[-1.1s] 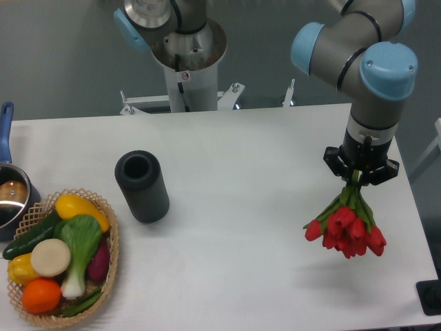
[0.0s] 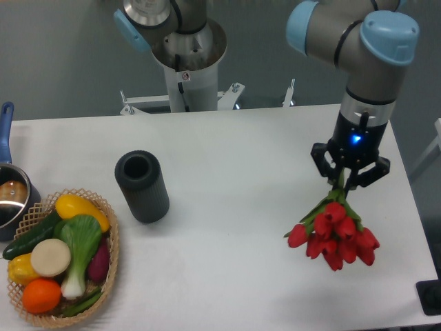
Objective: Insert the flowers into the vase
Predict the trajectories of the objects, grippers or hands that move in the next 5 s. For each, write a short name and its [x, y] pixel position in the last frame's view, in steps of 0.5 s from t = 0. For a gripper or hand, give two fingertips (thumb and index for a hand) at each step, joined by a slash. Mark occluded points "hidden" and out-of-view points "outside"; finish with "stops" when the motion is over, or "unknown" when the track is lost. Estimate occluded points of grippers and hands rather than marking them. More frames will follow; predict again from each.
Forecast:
red tulip bouquet: [333, 228] [279, 230] [213, 181] [160, 118] [117, 92] [118, 106] [115, 120] [111, 135] [113, 147] [111, 162] [116, 162]
yellow banana: hidden hidden hidden hidden hidden hidden hidden hidden [230, 325] [238, 309] [232, 250]
human hand: outside outside outside outside outside outside outside outside outside [229, 328]/[254, 316] [221, 274]/[243, 264]
gripper: [340, 193]/[340, 193] [284, 213]/[284, 213] [226, 180]/[226, 180] [162, 118]/[162, 118] [129, 116]/[129, 116] [131, 126]/[131, 126] [128, 136]/[128, 136] [126, 149]/[123, 146] [133, 164]/[126, 155] [135, 168]/[120, 147] [144, 170]/[118, 135]

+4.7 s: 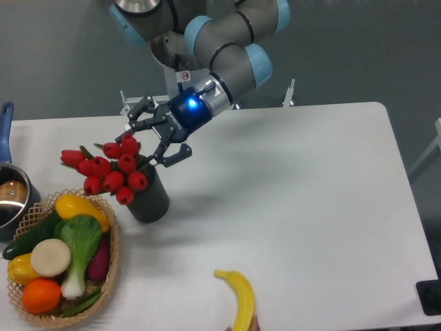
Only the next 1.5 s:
red tulip bouquet: [111, 169] [118, 159] stops
yellow banana: [241, 299] [227, 226] [187, 183] [174, 192]
human hand: [229, 328]/[254, 316] [217, 248]/[238, 238] [184, 205]/[199, 191] [179, 208]/[185, 190]
gripper: [138, 169]/[118, 143] [145, 168]/[118, 133] [170, 160]/[139, 130] [220, 152]/[183, 130]

